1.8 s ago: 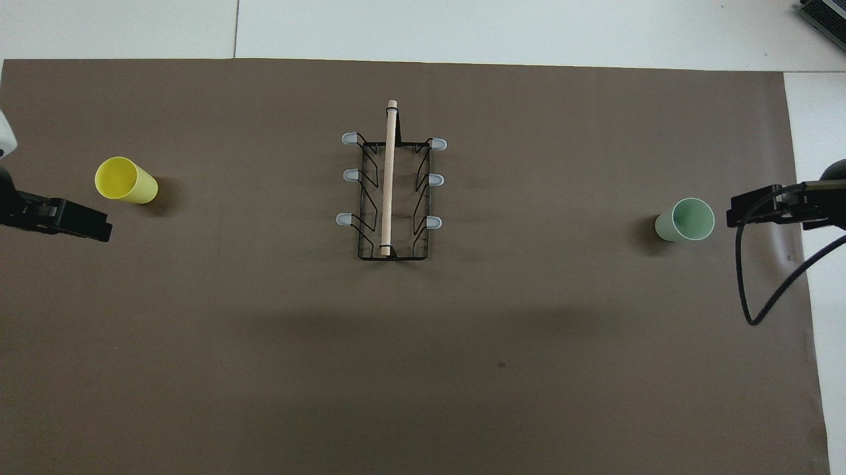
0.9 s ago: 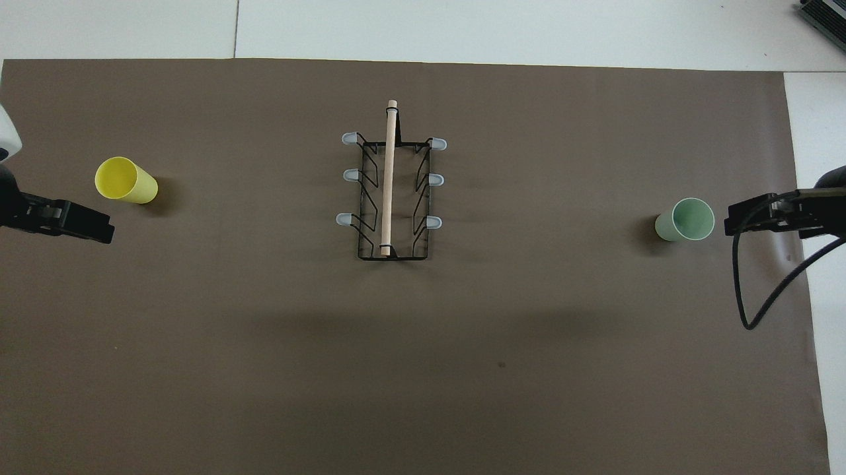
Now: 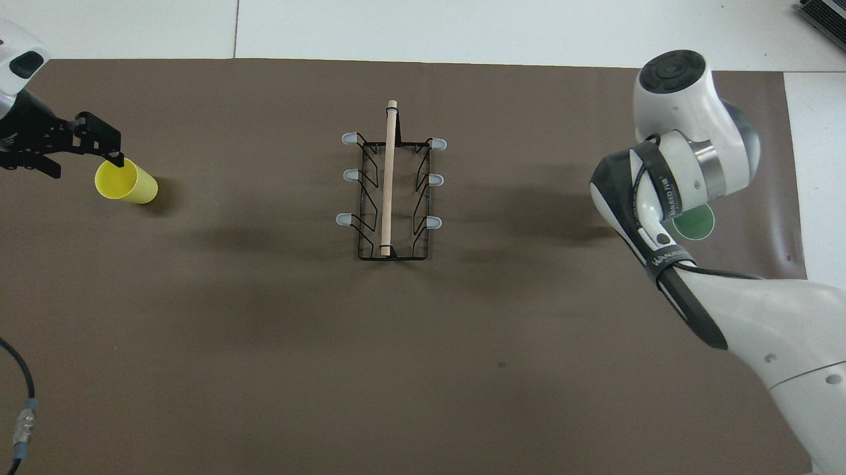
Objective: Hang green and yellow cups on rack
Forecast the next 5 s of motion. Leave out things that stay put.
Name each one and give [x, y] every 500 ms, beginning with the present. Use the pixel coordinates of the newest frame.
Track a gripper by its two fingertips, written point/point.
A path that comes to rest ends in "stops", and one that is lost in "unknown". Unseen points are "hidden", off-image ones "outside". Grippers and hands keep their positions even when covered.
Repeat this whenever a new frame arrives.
yellow cup: [126, 181] [126, 181] [126, 181] [126, 181] [126, 181] [130, 182] [135, 181] [139, 180] [146, 171] [162, 162] [203, 170]
green cup: [685, 220] [685, 220] [686, 221] [687, 222] [682, 212] hidden [612, 187] [577, 182] [548, 180] [514, 188] [466, 204]
robot's left gripper: [117, 162]/[57, 172] [126, 127]/[81, 160] [80, 102]/[64, 151] [73, 124]/[77, 172] [102, 171]/[105, 214] [122, 174]/[130, 216] [136, 165]/[148, 205] [141, 164]/[154, 205] [158, 163]/[165, 194] [176, 141]/[177, 177] [216, 145]/[204, 183]
robot's right gripper: [688, 175]/[655, 210] [675, 196]/[665, 238] [678, 200]/[681, 243] [685, 205]/[691, 240] [681, 195]/[679, 228] [656, 199]/[643, 231] [642, 184]/[628, 218] [570, 171]/[558, 209] [542, 159]/[526, 198] [516, 167]/[498, 206] [452, 190]/[428, 225]

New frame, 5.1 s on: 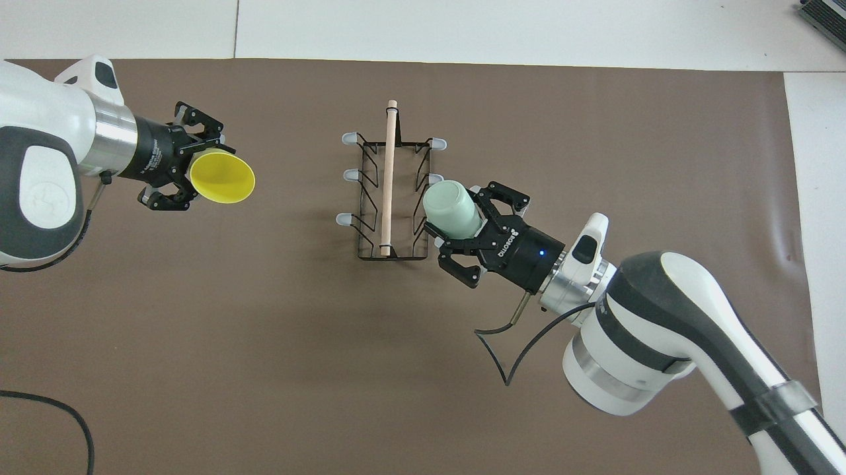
yellow cup: [219, 175] [269, 189] [311, 182] [290, 171] [306, 181] [314, 190] [329, 208] [346, 216] hidden [350, 220] [350, 220]
green cup: [452, 210] [436, 213] [434, 214] [430, 211] [428, 212] [427, 216] [428, 225] stops
robot's left gripper: [230, 150]/[214, 187] [273, 160]/[245, 191] [308, 152]/[277, 178] [305, 153]/[273, 177] [318, 160]/[286, 183] [320, 165]/[290, 189] [338, 184]/[308, 208] [349, 189]/[308, 224] [343, 176]/[297, 213] [289, 134]/[237, 167] [231, 126]/[176, 150]
robot's right gripper: [450, 189]/[425, 223] [434, 192]/[410, 225] [433, 192]/[409, 224] [431, 188]/[406, 221] [427, 190]/[404, 221] [429, 192]/[404, 225] [444, 180]/[410, 222] [505, 153]/[469, 200] [570, 140]/[542, 193] [655, 129]/[633, 185] [709, 142]/[680, 194]

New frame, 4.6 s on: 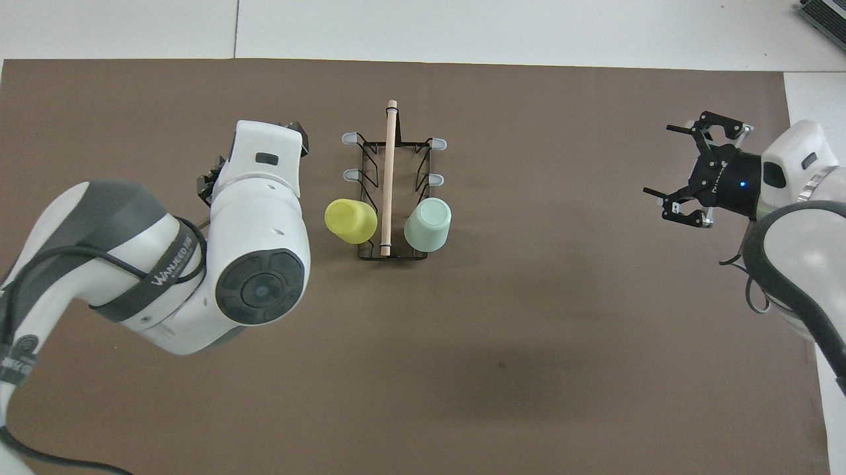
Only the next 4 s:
robot's left gripper: [277, 128]/[225, 160] [221, 128]/[164, 149] [161, 149]/[102, 159] [103, 178]/[41, 183] [124, 205]/[59, 201] [112, 222]/[44, 215] [106, 232]/[35, 224] stops
robot's right gripper: [669, 131]/[647, 187] [715, 145]/[683, 195] [710, 162]/[665, 201] [756, 185]/[698, 210] [832, 242]/[761, 249] [845, 257]/[774, 261] [835, 254]/[762, 255] [816, 252]/[746, 250] [819, 250]/[748, 249]

